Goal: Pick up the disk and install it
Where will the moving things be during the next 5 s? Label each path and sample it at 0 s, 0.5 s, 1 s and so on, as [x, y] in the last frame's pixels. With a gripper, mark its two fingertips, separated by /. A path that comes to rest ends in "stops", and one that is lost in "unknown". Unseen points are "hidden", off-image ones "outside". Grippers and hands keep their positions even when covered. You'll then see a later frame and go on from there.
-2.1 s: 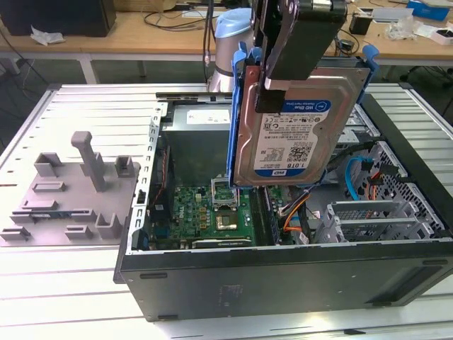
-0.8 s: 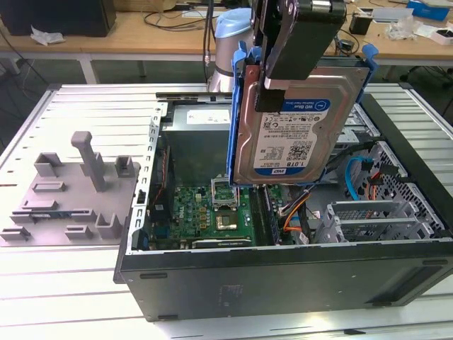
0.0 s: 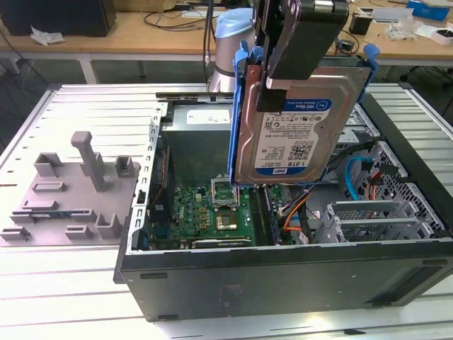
hard disk in blue caddy: [292, 121] [296, 122] [299, 122] [303, 123] [306, 123] [317, 124] [331, 124] [345, 125] [385, 125] [413, 125] [418, 126]
gripper: [262, 91]/[267, 109] [265, 91]/[270, 109] [268, 92]/[273, 110] [270, 93]/[275, 110] [275, 93]/[280, 111] [287, 93]/[292, 111] [302, 93]/[309, 111] [315, 93]/[323, 111] [374, 94]/[385, 111] [389, 94]/[401, 111] [393, 95]/[405, 112]

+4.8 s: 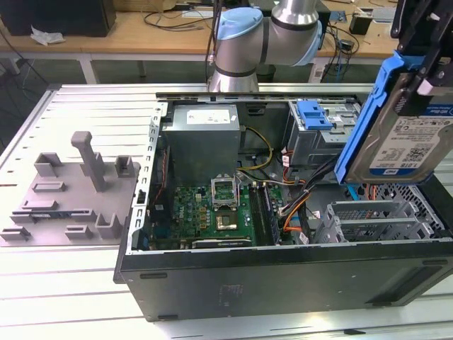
hard disk in blue caddy: [418, 125] [418, 126] [418, 126] [420, 126] [422, 126] [423, 127] [425, 127] [427, 129] [427, 130] [425, 132] [424, 134]
gripper: [393, 94]/[405, 111] [393, 95]/[406, 112] [393, 95]/[406, 112] [395, 95]/[408, 112] [397, 95]/[410, 112] [398, 95]/[411, 112] [400, 96]/[413, 113] [403, 97]/[416, 114] [402, 100]/[415, 117] [401, 102]/[414, 119] [399, 105]/[412, 122]

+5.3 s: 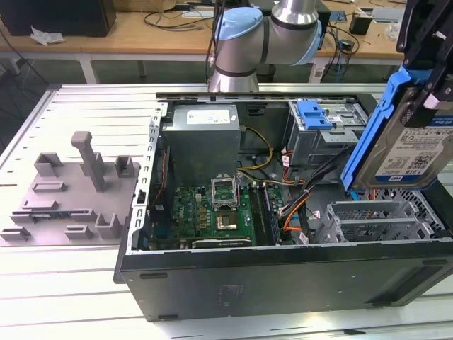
hard disk in blue caddy: [423, 135] [422, 137] [421, 138] [420, 140] [419, 141] [418, 143] [417, 144] [416, 146] [415, 148] [414, 150] [414, 152]
gripper: [398, 105]/[411, 122] [397, 107]/[410, 124] [396, 108]/[408, 125] [395, 110]/[407, 127] [394, 112]/[406, 129] [393, 113]/[405, 130] [392, 115]/[404, 132] [391, 118]/[403, 135] [390, 119]/[402, 136] [390, 121]/[402, 138] [390, 123]/[402, 141]

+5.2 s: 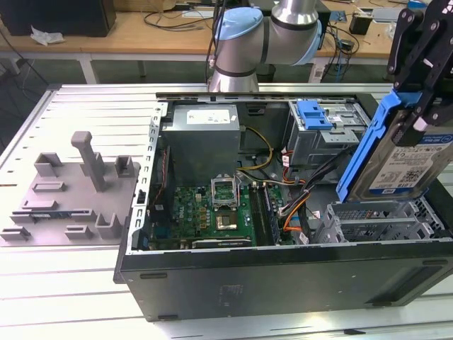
hard disk in blue caddy: [414, 152] [413, 154] [412, 155] [412, 157] [412, 158] [411, 160] [411, 161] [410, 162] [409, 164] [408, 166] [406, 168]
gripper: [390, 124]/[402, 141] [389, 125]/[401, 143] [389, 127]/[401, 145] [389, 129]/[401, 146] [389, 130]/[401, 148] [388, 132]/[400, 150] [388, 133]/[400, 151] [387, 135]/[399, 153] [387, 136]/[399, 154] [386, 138]/[398, 156] [385, 140]/[397, 158]

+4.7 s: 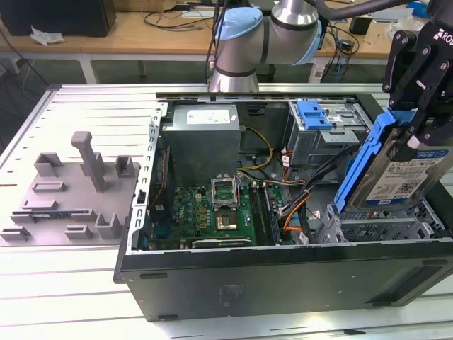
hard disk in blue caddy: [407, 166] [406, 169] [404, 171] [403, 173] [401, 175] [399, 177] [398, 179] [395, 182] [393, 185] [391, 188] [389, 191]
gripper: [386, 139]/[397, 157] [385, 141]/[396, 159] [385, 143]/[396, 161] [384, 146]/[396, 163] [383, 148]/[394, 166] [382, 150]/[393, 168] [380, 153]/[391, 170] [378, 156]/[389, 174] [377, 159]/[387, 176] [375, 161]/[385, 179] [373, 165]/[383, 182]

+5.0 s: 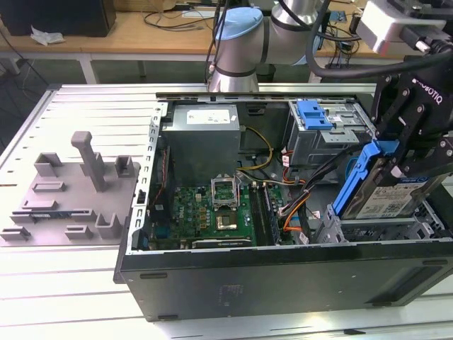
hard disk in blue caddy: [389, 191] [387, 193] [385, 196] [384, 198] [382, 200] [375, 211] [366, 222] [360, 231] stops
gripper: [373, 165]/[383, 182] [372, 168]/[381, 185] [370, 170]/[380, 188] [369, 172]/[379, 190] [368, 174]/[377, 192] [367, 176]/[376, 193] [365, 171]/[379, 197] stops

